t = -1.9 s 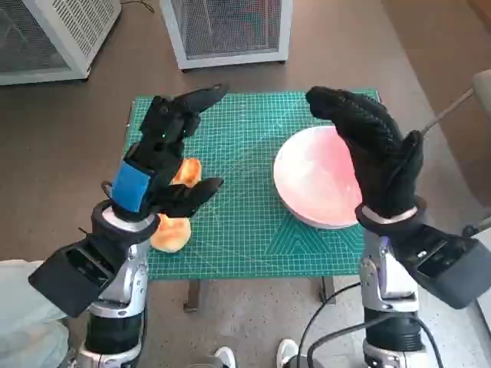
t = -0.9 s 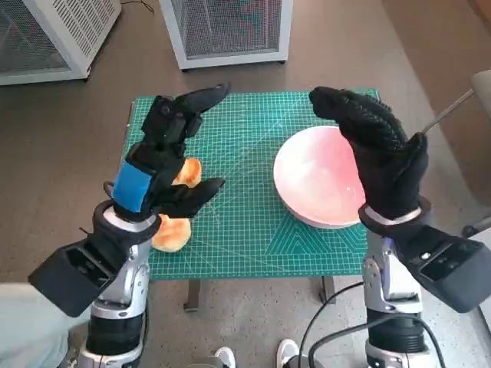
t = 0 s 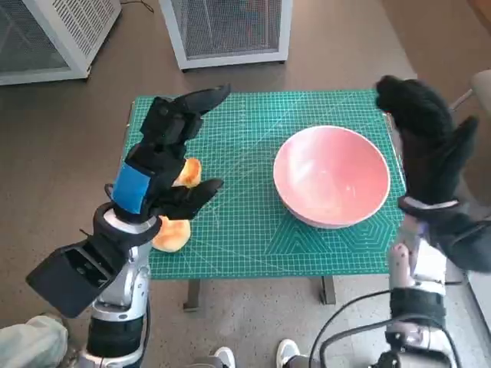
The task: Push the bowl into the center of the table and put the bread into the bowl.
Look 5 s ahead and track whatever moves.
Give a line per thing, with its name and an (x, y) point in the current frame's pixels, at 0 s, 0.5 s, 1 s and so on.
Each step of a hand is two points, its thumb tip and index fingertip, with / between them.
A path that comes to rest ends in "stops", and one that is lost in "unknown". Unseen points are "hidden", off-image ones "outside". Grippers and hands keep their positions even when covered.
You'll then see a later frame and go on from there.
pink bowl: (331, 177) (331, 177) (331, 177) (331, 177) (325, 178) (307, 181) (290, 182) (275, 183) (263, 184) stops
left robot hand: (222, 182)/(229, 88) (221, 182)/(228, 88) (220, 181)/(227, 88) (219, 181)/(226, 88) (217, 181)/(224, 88) (214, 183)/(220, 89) (207, 184)/(211, 91) (196, 187)/(199, 93) (191, 189)/(192, 97) (188, 188)/(186, 98) (180, 178)/(174, 91)
right robot hand: (473, 119)/(385, 81) (489, 123)/(453, 85) (477, 133)/(439, 105) (464, 144)/(426, 125) (445, 147)/(407, 135) (418, 138)/(381, 130) (395, 129)/(358, 123) (379, 122)/(342, 116) (364, 117)/(328, 113) (381, 92)/(341, 86) (428, 83)/(366, 58)

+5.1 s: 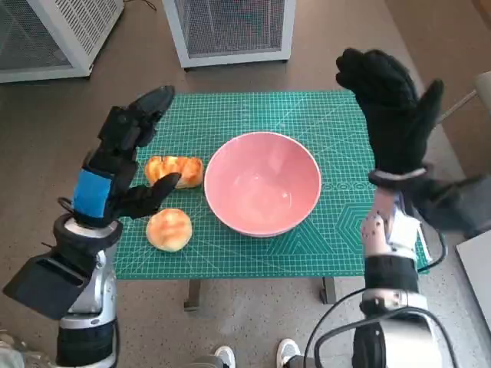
long ridged bread: (174, 173) (174, 173) (174, 173) (174, 173) (174, 173) (174, 173) (174, 173) hidden hidden (182, 118) (215, 136)
left robot hand: (179, 176)/(172, 89) (180, 176)/(175, 86) (173, 188)/(184, 111) (167, 193)/(185, 125) (167, 192)/(185, 132) (171, 194)/(185, 142) (175, 195)/(186, 152) (175, 189)/(189, 152) (174, 174)/(190, 137) (175, 145)/(198, 102) (204, 154)/(235, 109)
right robot hand: (439, 82)/(371, 53) (460, 143)/(342, 97) (457, 148)/(336, 104) (456, 148)/(334, 104) (454, 149)/(333, 105) (455, 150)/(334, 106) (456, 151)/(335, 107) (455, 154)/(336, 110) (454, 154)/(335, 110) (455, 155)/(335, 110) (458, 156)/(336, 112)

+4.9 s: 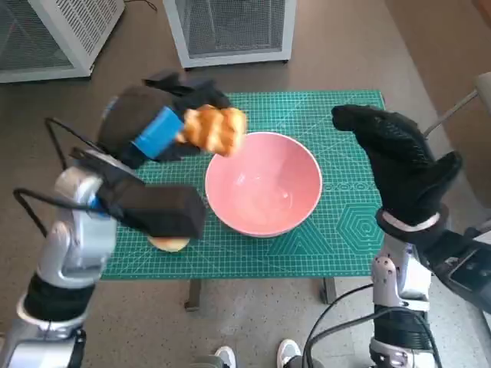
long ridged bread: (210, 130) (235, 161) (260, 192) (264, 199) stops
round bread bun: (169, 230) (169, 230) (169, 230) (169, 230) (169, 230) (169, 230) (169, 230) (169, 230) (169, 230) (169, 230) (164, 220)
left robot hand: (199, 149)/(229, 103) (223, 173)/(259, 129) (246, 196)/(290, 154) (223, 207)/(265, 149) (187, 215)/(226, 137) (158, 236)/(188, 152) (148, 255)/(175, 175) (161, 264)/(190, 193) (168, 261)/(201, 200) (170, 253)/(198, 208) (168, 240)/(191, 202)
right robot hand: (457, 155)/(335, 111) (460, 159)/(338, 115) (464, 164)/(341, 118) (462, 165)/(340, 121) (460, 166)/(338, 123) (457, 166)/(336, 124) (454, 163)/(333, 124) stops

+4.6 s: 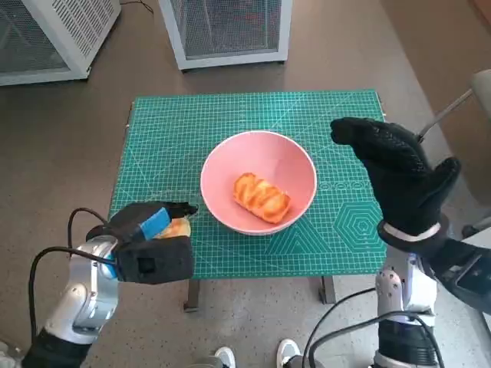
round bread bun: (169, 230) (163, 218) (157, 205) (165, 184) (220, 168) (255, 164) (255, 163) (272, 165) (279, 178) stops
left robot hand: (170, 251)/(196, 209) (167, 237)/(189, 200) (163, 223)/(182, 191) (171, 202)/(189, 171) (221, 186)/(245, 160) (254, 181)/(281, 159) (252, 180)/(288, 140) (255, 183)/(290, 126) (252, 179)/(272, 97) (242, 159)/(230, 51) (223, 160)/(212, 52)
right robot hand: (456, 161)/(335, 123) (454, 161)/(334, 125) (453, 161)/(333, 126) (452, 162)/(332, 127) (453, 162)/(333, 127) (458, 164)/(338, 127) (460, 164)/(338, 127) (459, 165)/(338, 127) (464, 158)/(343, 116) (476, 140)/(349, 91) (472, 128)/(347, 77)

